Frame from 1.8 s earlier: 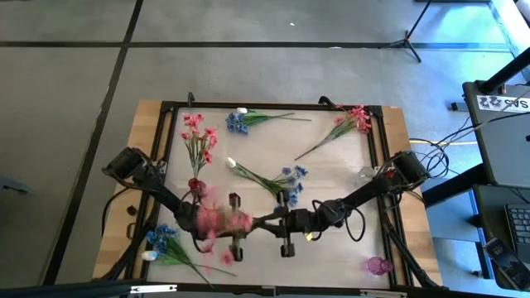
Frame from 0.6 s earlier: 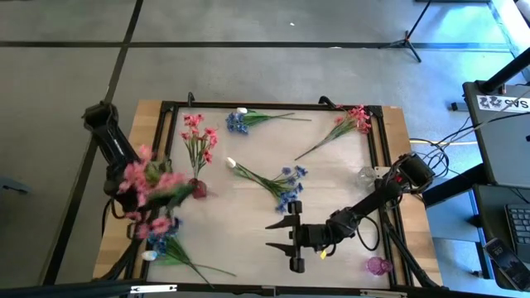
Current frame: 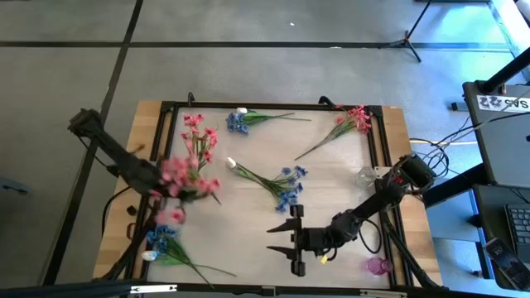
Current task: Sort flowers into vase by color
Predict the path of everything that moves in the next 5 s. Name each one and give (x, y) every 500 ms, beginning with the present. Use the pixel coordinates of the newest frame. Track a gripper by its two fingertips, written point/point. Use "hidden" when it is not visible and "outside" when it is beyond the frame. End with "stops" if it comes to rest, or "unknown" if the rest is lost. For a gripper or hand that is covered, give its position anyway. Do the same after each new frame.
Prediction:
pink flower bunch: (184, 185) (163, 166) (154, 152) (164, 150) (172, 153) (181, 159) (189, 159) stops
pink flower bunch: (341, 128) (341, 128) (341, 128) (341, 128) (341, 128) (341, 128) (341, 128) (341, 128) (341, 128) (340, 128) (333, 116)
robot's left gripper: (214, 193)/(214, 193) (186, 178)/(185, 178) (183, 167)/(182, 167) (192, 166)/(192, 167) (193, 163)/(193, 166) (188, 178)/(188, 183) (182, 178)/(183, 183) (181, 179)/(180, 184) (184, 173)/(184, 178) (182, 172)/(183, 178) (177, 181)/(177, 186)
robot's right gripper: (266, 247)/(266, 232) (280, 220)/(285, 207) (274, 189)/(280, 176) (268, 174)/(275, 163) (268, 175)/(274, 164) (268, 178)/(274, 167) (272, 182)/(277, 171) (301, 143)/(312, 133) (331, 122)/(343, 123) (335, 122)/(345, 127) (333, 111)/(334, 112)

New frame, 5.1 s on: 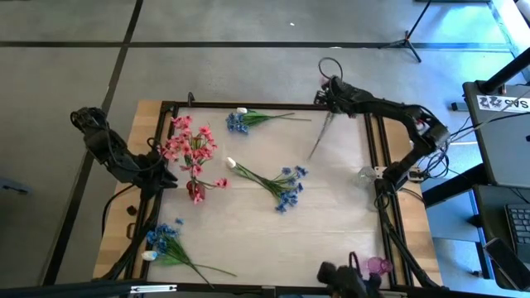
pink flower bunch: (331, 111) (296, 108) (286, 145) (280, 155) (268, 155) (252, 153) (237, 154) (209, 157) (132, 169) (128, 180) (146, 179)
robot's left gripper: (177, 181)/(177, 186) (179, 201)/(178, 206) (193, 215)/(190, 223) (208, 184)/(207, 192) (239, 184)/(238, 192) (241, 179)/(240, 195) (246, 175)/(246, 187) (229, 177)/(229, 178) (161, 194)/(161, 194) (151, 196)/(151, 196) (177, 187)/(177, 187)
robot's right gripper: (329, 104)/(330, 104) (293, 119)/(294, 118) (285, 165)/(285, 164) (287, 165)/(287, 165) (259, 166)/(259, 166) (244, 168)/(244, 168) (233, 175)/(233, 173) (239, 177)/(236, 163) (258, 179)/(251, 159) (279, 167)/(276, 146) (279, 155)/(282, 138)

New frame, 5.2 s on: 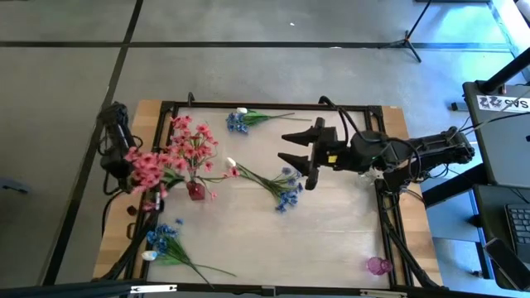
pink flower bunch: (192, 160) (194, 158) (194, 158) (192, 161) (187, 172) (188, 170) (186, 175) (186, 173) (185, 172) (184, 180) (183, 189)
pink flower bunch: (154, 175) (157, 175) (161, 176) (165, 176) (170, 176) (169, 177) (171, 177) (173, 178) (175, 179) (176, 188) (172, 200)
pink flower bunch: (192, 147) (191, 146) (191, 146) (189, 149) (181, 160) (180, 160) (178, 164) (177, 165) (175, 166) (176, 170) (178, 176)
red glass vase: (196, 190) (196, 190) (196, 190) (194, 193) (189, 201) (189, 203) (187, 208) (186, 208) (185, 209) (184, 211) (181, 214)
robot's left gripper: (184, 180)/(184, 180) (185, 177)/(185, 177) (183, 179)/(183, 179) (187, 187)/(187, 187) (188, 186)/(188, 187) (186, 190)/(186, 191) (188, 193)/(188, 193) (190, 197)/(190, 197) (190, 197)/(190, 197) (189, 201)/(186, 207) (183, 209)/(179, 216)

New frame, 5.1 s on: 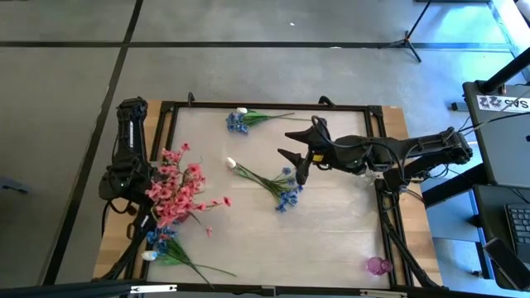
pink flower bunch: (182, 191) (182, 191) (182, 191) (182, 191) (182, 191) (182, 191) (183, 192) (185, 194) (190, 200) stops
pink flower bunch: (178, 177) (178, 177) (178, 177) (178, 177) (178, 177) (178, 177) (179, 177) (183, 178) (193, 180) stops
robot's left gripper: (183, 208)/(178, 216) (179, 205)/(174, 215) (171, 202)/(164, 211) (153, 208)/(145, 214) (149, 222)/(148, 229) (158, 212)/(161, 220) (164, 210)/(168, 217) (172, 207)/(176, 213) (177, 203)/(182, 209) (170, 208)/(175, 214) (166, 220)/(169, 226)
robot's right gripper: (278, 149)/(285, 134) (275, 151)/(283, 136) (275, 150)/(283, 136) (276, 148)/(284, 134) (277, 145)/(285, 130) (284, 145)/(291, 129) (287, 151)/(293, 134) (284, 157)/(290, 141) (281, 180)/(285, 166) (259, 188)/(263, 176) (242, 188)/(246, 175)

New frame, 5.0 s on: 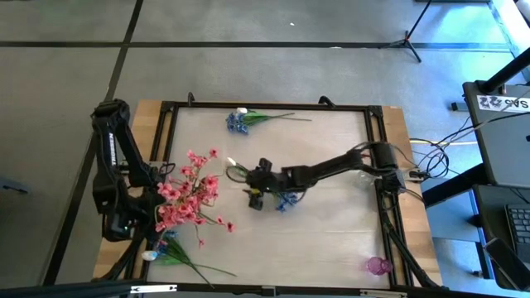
white tulip: (250, 175) (250, 175) (250, 174) (272, 151) (333, 130) (363, 140) (374, 145) (371, 148) (369, 147) (374, 129) (345, 114)
robot's left gripper: (166, 220)/(169, 226) (160, 224)/(163, 229) (160, 210)/(158, 215) (159, 205)/(157, 210) (168, 191)/(164, 196) (179, 171)/(177, 176) (179, 160)/(176, 164) (171, 140)/(167, 142) (176, 143)/(173, 145) (158, 121)/(152, 126) (141, 113)/(135, 124)
robot's right gripper: (242, 188)/(246, 175) (241, 180)/(244, 173) (242, 179)/(242, 178) (259, 134)/(259, 134) (331, 124)/(331, 124) (355, 135)/(355, 135) (366, 137)/(366, 137) (365, 137)/(365, 137) (362, 137)/(362, 137) (383, 119)/(383, 119) (345, 105)/(345, 105)

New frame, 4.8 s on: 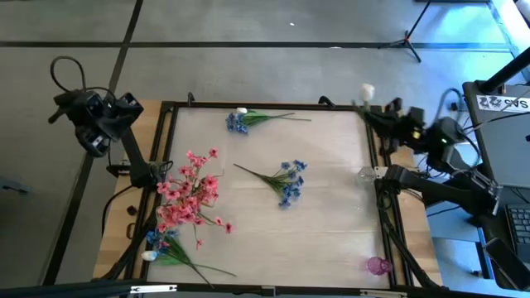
white tulip: (368, 118) (311, 108) (287, 108) (274, 103) (269, 101) (264, 105) (261, 109) (259, 119) (258, 132) (261, 134) (272, 131)
robot's left gripper: (143, 111)/(136, 119) (160, 127)/(158, 138) (207, 116)/(208, 125) (229, 96)/(229, 104) (253, 105)/(254, 113) (267, 117)/(267, 125) (272, 114)/(272, 121) (266, 122)/(266, 122) (267, 141)/(267, 141) (269, 144)/(269, 144) (266, 144)/(267, 147)
robot's right gripper: (362, 112)/(362, 112) (307, 100)/(307, 100) (276, 103)/(276, 103) (269, 97)/(269, 97) (267, 93)/(267, 93) (260, 99)/(260, 99) (257, 102)/(257, 101) (257, 110)/(258, 105) (260, 126)/(262, 115) (256, 128)/(257, 122) (259, 124)/(259, 124)

